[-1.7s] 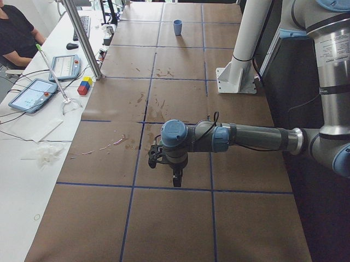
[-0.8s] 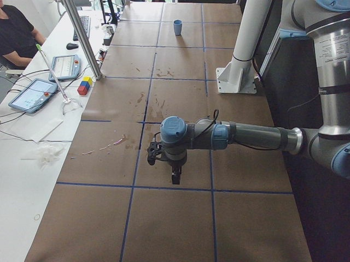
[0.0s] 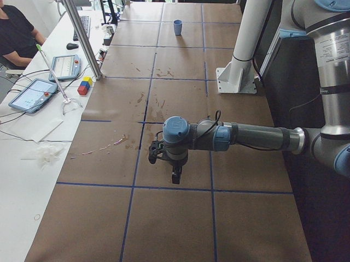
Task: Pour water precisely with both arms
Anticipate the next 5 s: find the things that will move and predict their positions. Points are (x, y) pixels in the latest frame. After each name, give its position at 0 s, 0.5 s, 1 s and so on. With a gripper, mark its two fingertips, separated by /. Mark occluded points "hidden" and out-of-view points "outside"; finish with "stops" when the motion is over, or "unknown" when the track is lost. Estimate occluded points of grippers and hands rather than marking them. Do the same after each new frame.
robot's left gripper: (178, 180)/(180, 161) (175, 173)/(178, 156) (169, 163)/(172, 147) (166, 164)/(168, 149) (169, 164)/(171, 149) (170, 163)/(171, 152) (169, 160)/(170, 156) (168, 157)/(169, 156) (170, 145)/(170, 145) (165, 125)/(165, 124) (170, 103)/(170, 102)

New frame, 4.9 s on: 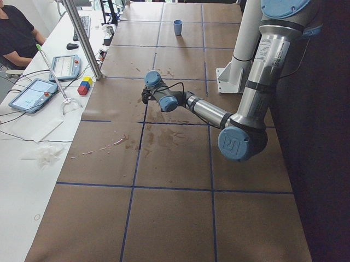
robot's left gripper: (168, 108)/(168, 108) (173, 90)/(173, 90) (173, 81)/(173, 81) (172, 81)/(172, 80) (171, 81)/(171, 80) (171, 82)/(171, 79) (171, 82)/(171, 73) (174, 85)/(173, 75) (175, 89)/(175, 78) stops
robot's right gripper: (186, 3)/outside (186, 3)/outside (186, 3)/outside (186, 3)/outside (186, 3)/outside (185, 3)/outside (185, 6)/(182, 3) (188, 12)/(185, 9) (189, 20)/(186, 16) (187, 26)/(186, 21) (186, 26)/(185, 21)

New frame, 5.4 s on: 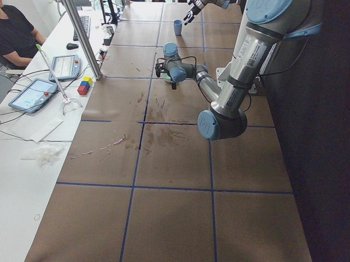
robot's right gripper: (185, 25)/(184, 20) (185, 27)/(184, 21) (183, 28)/(182, 22) (182, 28)/(181, 22) (181, 29)/(180, 23) (181, 30)/(180, 25) (181, 31)/(180, 25) (181, 31)/(180, 26) (180, 31)/(179, 25) stops

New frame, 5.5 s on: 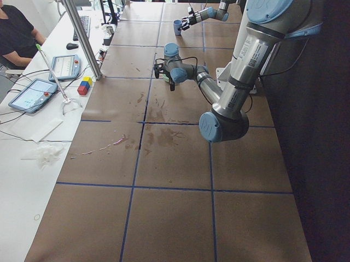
blue cup: (178, 28) (178, 28) (178, 28) (176, 29) (174, 31) (172, 33) (171, 39) (171, 46) (170, 51) (170, 54) (170, 56)
robot's right gripper: (178, 29)/(177, 24) (178, 29)/(177, 23) (177, 29)/(177, 24) (176, 29)/(176, 24) (174, 31)/(173, 25) (172, 35)/(170, 29) (169, 41)/(167, 35) (169, 50)/(168, 43) (171, 57)/(169, 48) stops

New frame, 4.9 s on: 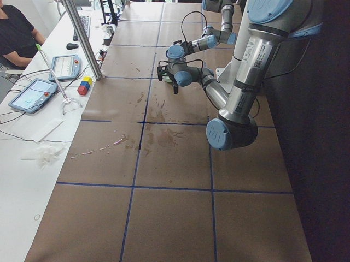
blue cup: (170, 56) (170, 56) (170, 57) (170, 56) (170, 55) (170, 54) (170, 54) (170, 53) (171, 47) (173, 40) (174, 35)
robot's right gripper: (172, 60)/(169, 49) (171, 60)/(168, 49) (170, 61)/(167, 51) (170, 59)/(167, 50) (170, 58)/(167, 51) (171, 58)/(167, 51) (170, 57)/(167, 51) (171, 59)/(167, 50) (171, 58)/(168, 48) (172, 46)/(171, 37) (173, 33)/(174, 26)

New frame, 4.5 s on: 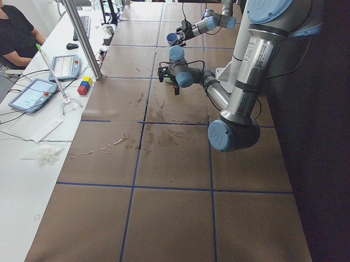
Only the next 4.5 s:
blue cup: (173, 40) (174, 35) (175, 30) (175, 26) stops
robot's right gripper: (172, 45)/(172, 36) (173, 33)/(174, 26) (174, 29)/(175, 24) (175, 28)/(176, 23) (174, 28)/(175, 23) (174, 28)/(175, 23) (174, 28)/(175, 23) (174, 28)/(176, 23) (176, 27)/(177, 22) (178, 26)/(178, 22)

